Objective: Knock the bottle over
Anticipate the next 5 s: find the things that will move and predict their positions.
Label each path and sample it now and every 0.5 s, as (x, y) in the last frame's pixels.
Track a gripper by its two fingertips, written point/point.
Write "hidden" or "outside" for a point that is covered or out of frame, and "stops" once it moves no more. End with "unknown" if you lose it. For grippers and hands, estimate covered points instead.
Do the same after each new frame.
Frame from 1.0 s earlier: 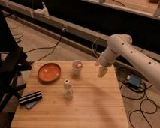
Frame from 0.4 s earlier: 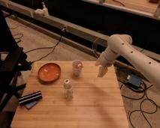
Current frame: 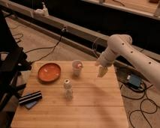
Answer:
clear plastic bottle with white label: (68, 89) (68, 89) (68, 89) (68, 89) (68, 89) (68, 89) (68, 89) (67, 89) (68, 88) (85, 82) (95, 67)
robot's right gripper: (99, 78)/(96, 66) (99, 78)/(96, 66) (98, 75)/(97, 69) (98, 73)/(98, 72) (91, 80)/(91, 79) (82, 86)/(82, 85) (75, 85)/(75, 84) (68, 82)/(68, 81) (64, 82)/(63, 81) (61, 85)/(61, 85) (62, 87)/(60, 84)

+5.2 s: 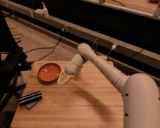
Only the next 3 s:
robot's right gripper: (63, 88)/(58, 83) (67, 91)/(56, 79) stops

